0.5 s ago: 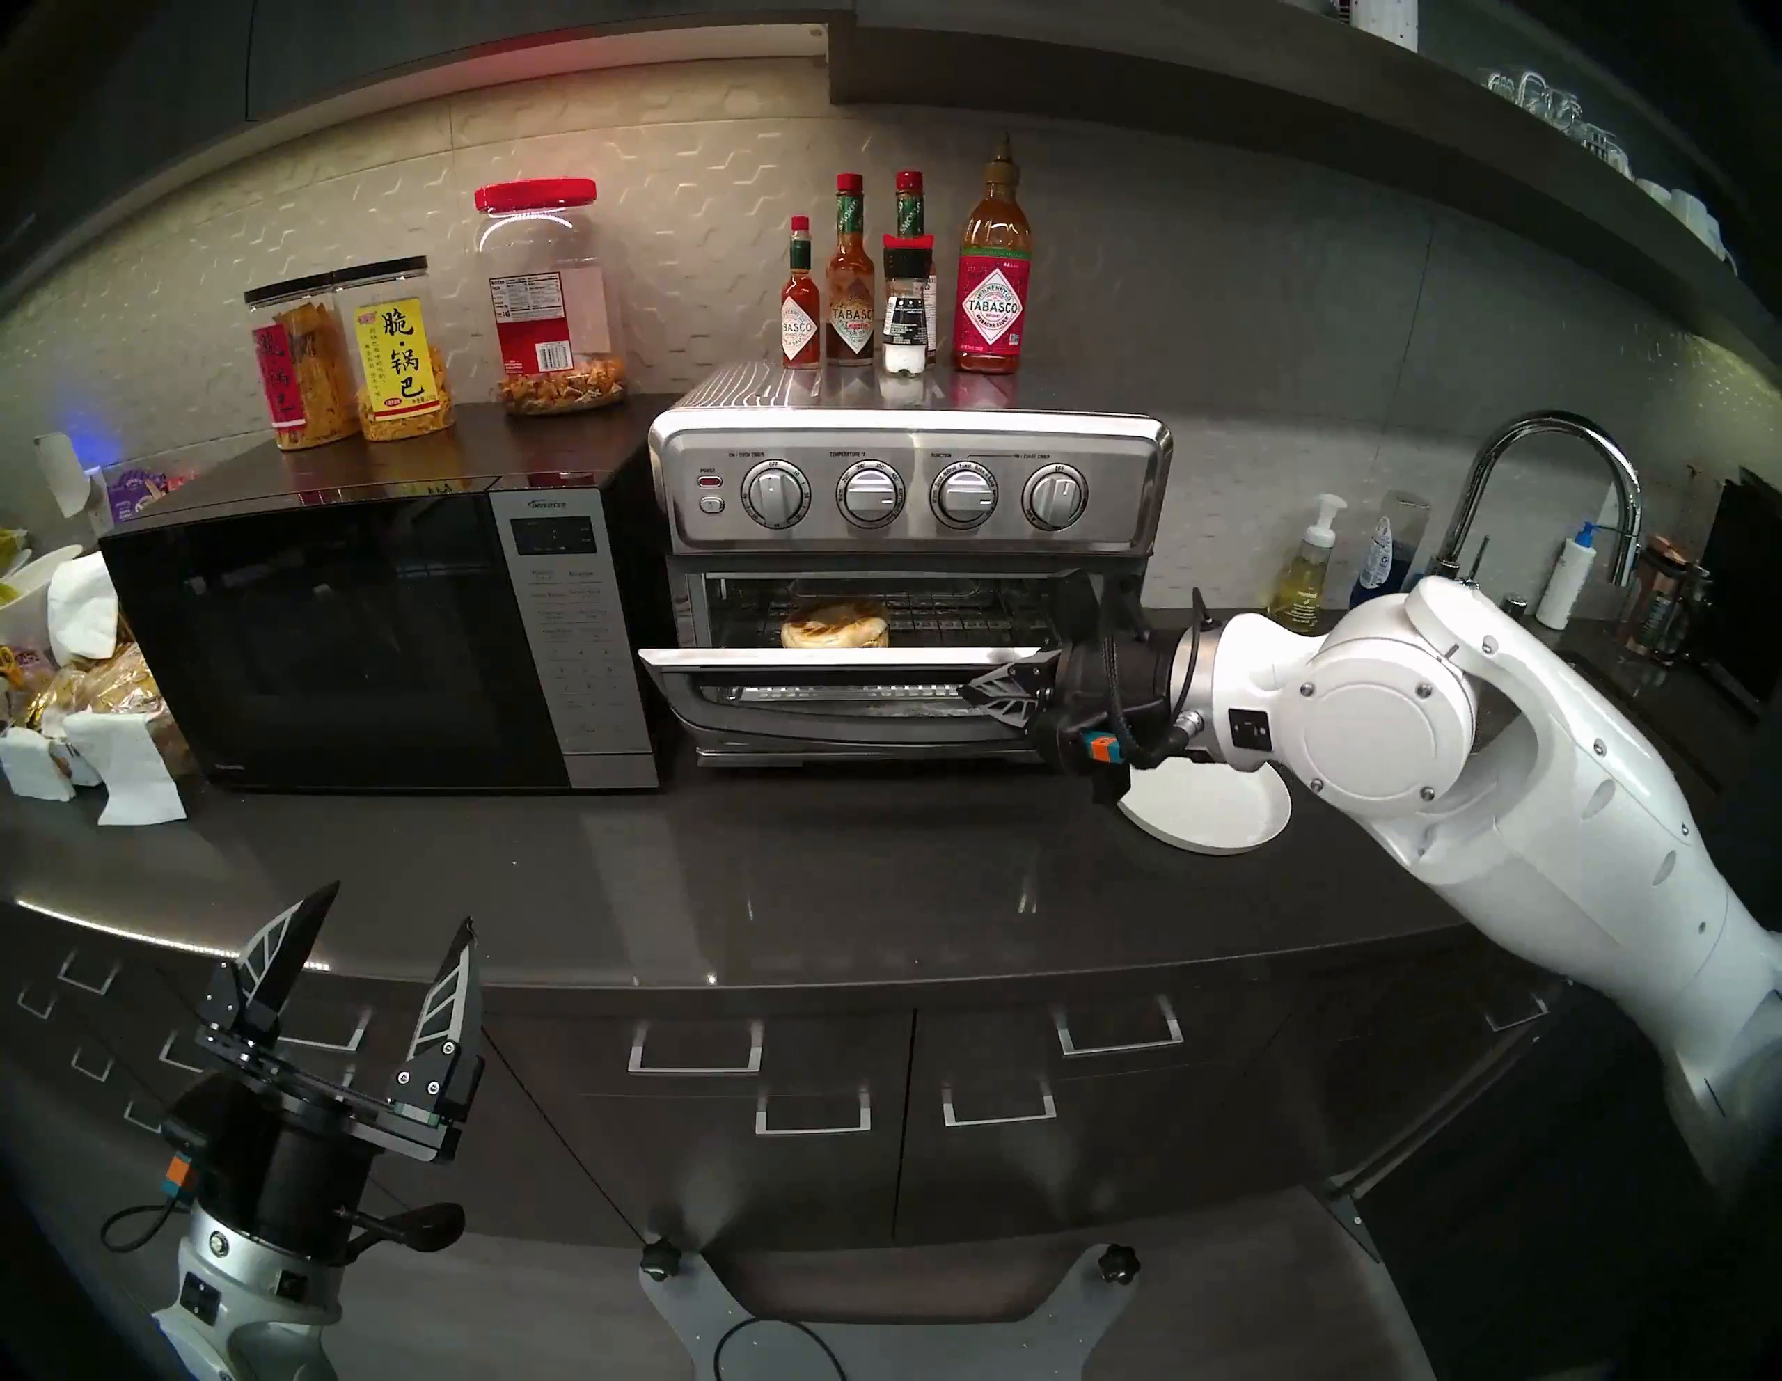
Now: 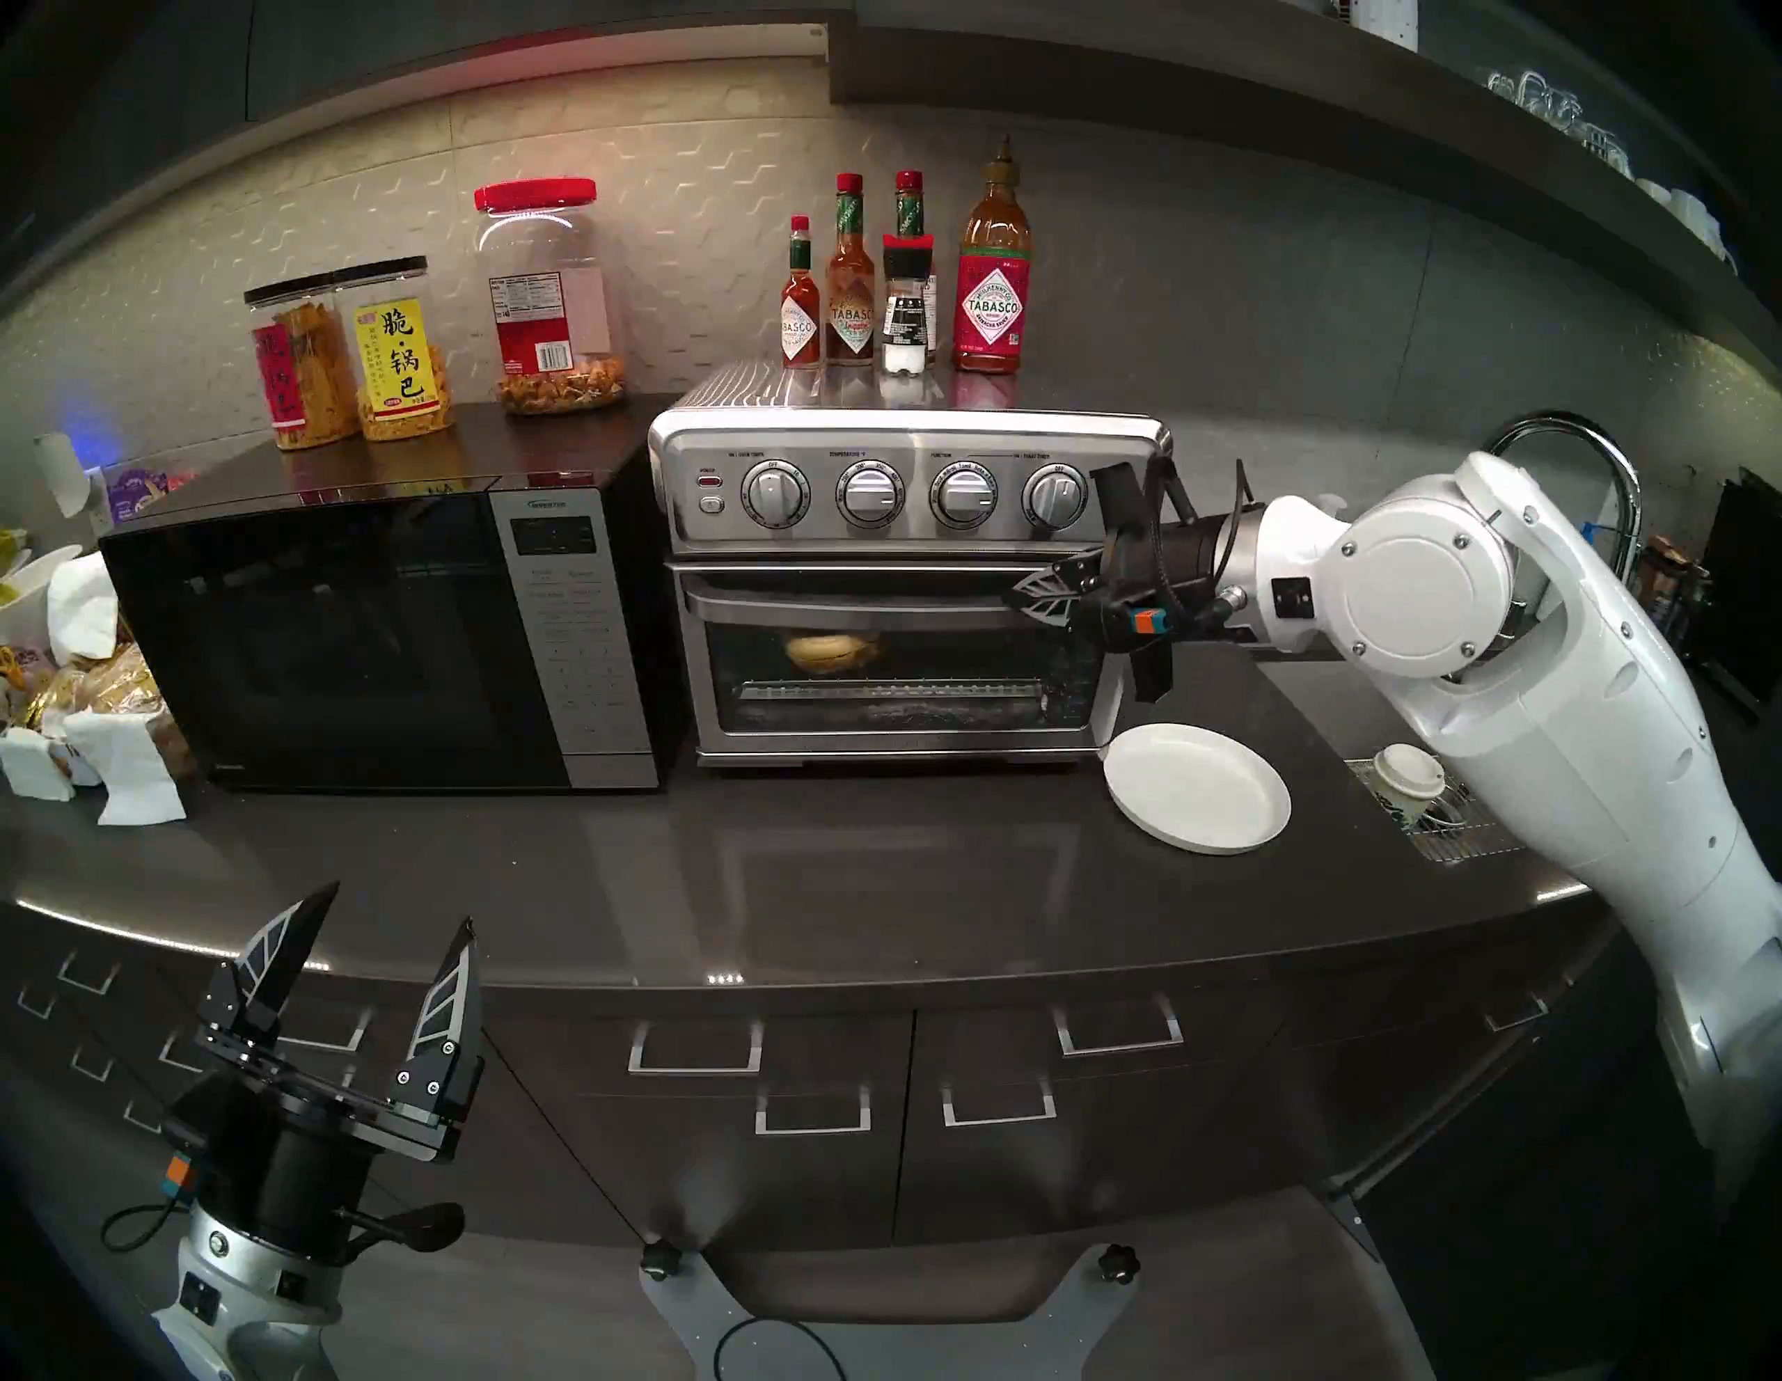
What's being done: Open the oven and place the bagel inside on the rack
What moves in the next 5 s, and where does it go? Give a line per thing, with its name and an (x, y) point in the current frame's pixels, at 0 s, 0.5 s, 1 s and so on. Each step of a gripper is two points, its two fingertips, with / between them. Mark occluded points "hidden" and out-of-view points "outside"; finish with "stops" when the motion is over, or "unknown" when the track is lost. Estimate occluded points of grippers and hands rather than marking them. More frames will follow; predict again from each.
robot's right gripper: (1016, 593)/(1017, 597) (1074, 532)/(1074, 536) (1161, 565)/(1162, 569) (1182, 680)/(1183, 684) (1214, 670)/(1214, 674) (1224, 682)/(1224, 686) (1200, 722)/(1200, 725) (1212, 724)/(1211, 728) (1243, 709)/(1242, 713) (1263, 716)/(1262, 720) (1288, 736)/(1286, 740)

